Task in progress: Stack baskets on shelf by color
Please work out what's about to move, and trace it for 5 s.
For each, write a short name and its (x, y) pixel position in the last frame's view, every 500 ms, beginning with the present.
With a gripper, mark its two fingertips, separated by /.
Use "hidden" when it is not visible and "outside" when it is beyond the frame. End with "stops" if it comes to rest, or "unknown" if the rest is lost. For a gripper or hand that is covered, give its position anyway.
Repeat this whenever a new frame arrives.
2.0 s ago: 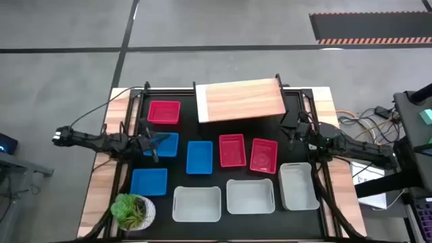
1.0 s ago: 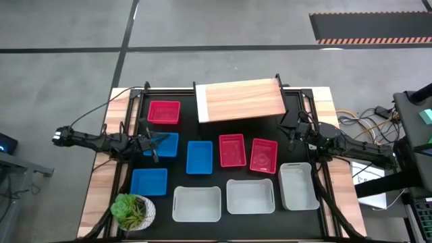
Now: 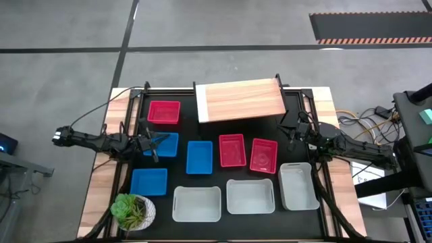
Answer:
left gripper: (169, 136)/(169, 134) (169, 136)/(169, 134) (169, 136)/(169, 134) (169, 136)/(169, 134) (169, 136)/(169, 134) (166, 132)/(165, 130) (161, 137)/(160, 134) (162, 146)/(162, 144) (192, 146)/(192, 144) (205, 155)/(206, 152) (198, 166)/(203, 160)
right gripper: (277, 126)/(278, 124) (277, 126)/(278, 124) (277, 126)/(278, 124) (277, 126)/(278, 124) (277, 126)/(277, 124) (282, 118)/(283, 116) (286, 114)/(286, 112) (286, 116)/(287, 114) (290, 120)/(291, 118) (289, 122)/(290, 120) (286, 123)/(286, 121)

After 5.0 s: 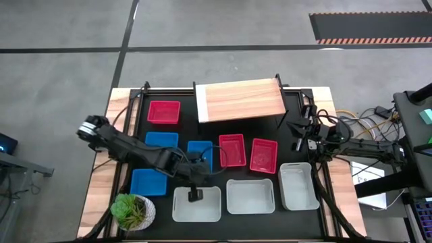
blue plastic basket: (200, 157) (200, 157) (200, 157) (200, 157) (200, 159) (200, 160) (204, 161) (215, 140) (217, 103) (216, 93) (216, 94)
left gripper: (198, 166)/(203, 160) (188, 163)/(200, 160) (184, 163)/(196, 161) (184, 163)/(195, 161) (185, 163)/(193, 162) (186, 164)/(191, 163) (190, 163)/(193, 162) (200, 142)/(203, 141) (203, 109)/(205, 108) (202, 99)/(205, 98) (203, 100)/(205, 100)
right gripper: (286, 123)/(286, 121) (286, 123)/(286, 121) (284, 123)/(285, 121) (283, 123)/(284, 121) (281, 125)/(282, 123) (279, 127)/(280, 125) (277, 128)/(278, 126) stops

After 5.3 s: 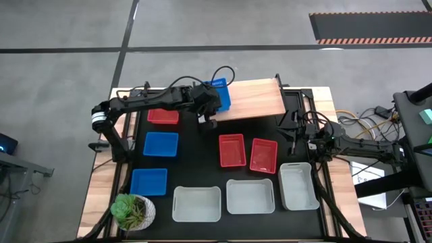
left gripper: (203, 101)/(206, 101) (203, 102)/(207, 101) (200, 103)/(211, 102) (204, 117)/(213, 111) (216, 137)/(219, 128) (198, 124)/(197, 117) (194, 121)/(192, 117) stops
right gripper: (275, 129)/(276, 127) (275, 129)/(276, 127) (275, 129)/(276, 127) (275, 129)/(276, 127) (274, 129)/(275, 127) (262, 122)/(263, 120) (248, 104)/(249, 102) (242, 99)/(242, 97) (235, 94)/(236, 91) (235, 104)/(235, 102) (236, 122)/(236, 120)

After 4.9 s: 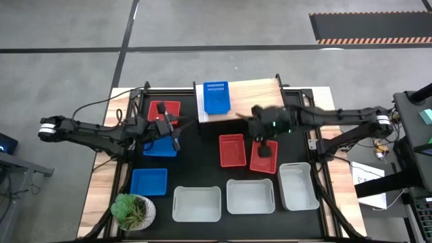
red plastic basket: (232, 150) (232, 150) (232, 150) (232, 150) (232, 150) (232, 150) (233, 151) (236, 156) (242, 136) (248, 98) (246, 95)
right gripper: (236, 115)/(236, 113) (238, 153)/(237, 148) (244, 155)/(235, 153) (246, 155)/(237, 154) (247, 155)/(239, 154) (246, 154)/(241, 154) (246, 154)/(244, 154) (250, 155)/(247, 156) (257, 137)/(254, 137) (263, 103)/(260, 103) (257, 104)/(256, 103)

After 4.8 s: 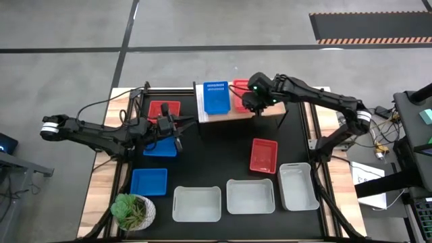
blue plastic basket: (161, 144) (161, 144) (161, 144) (161, 144) (161, 144) (161, 144) (161, 144) (167, 145) (178, 147) stops
left gripper: (196, 121)/(195, 117) (196, 121)/(195, 117) (196, 121)/(195, 117) (196, 121)/(195, 117) (187, 132)/(186, 127) (177, 143)/(177, 137) (168, 152)/(170, 146) (173, 153)/(174, 151) (182, 156)/(184, 152) (183, 159)/(188, 150) (188, 150)/(186, 142)
right gripper: (261, 100)/(258, 100) (253, 110)/(252, 108) (245, 120)/(247, 117) (238, 130)/(241, 126) (245, 138)/(246, 133) (253, 147)/(251, 140) (259, 153)/(255, 146) (259, 153)/(255, 146) (255, 153)/(252, 145) (247, 152)/(246, 143) (209, 158)/(209, 148)

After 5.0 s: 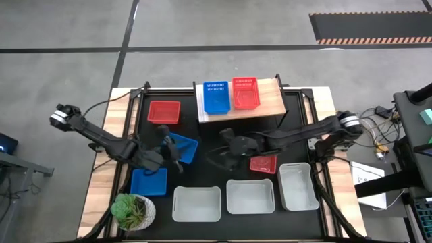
blue plastic basket: (180, 148) (180, 148) (181, 148) (183, 149) (190, 149) (210, 151) (242, 115) (265, 87) (275, 82) (259, 76) (231, 82)
left gripper: (188, 150)/(186, 142) (180, 141)/(175, 133) (181, 140)/(177, 132) (181, 140)/(178, 132) (183, 139)/(180, 132) (183, 137)/(181, 131) (183, 136)/(181, 131) (183, 136)/(182, 131) (183, 136)/(182, 131) (179, 128)/(176, 122) (178, 125)/(174, 119)
right gripper: (209, 158)/(209, 148) (190, 156)/(190, 146) (188, 155)/(188, 147) (191, 152)/(189, 149) (199, 149)/(196, 149) (221, 148)/(218, 149) (256, 115)/(253, 116) (280, 91)/(277, 91) (289, 87)/(286, 87) (273, 84)/(270, 83) (244, 89)/(241, 88)

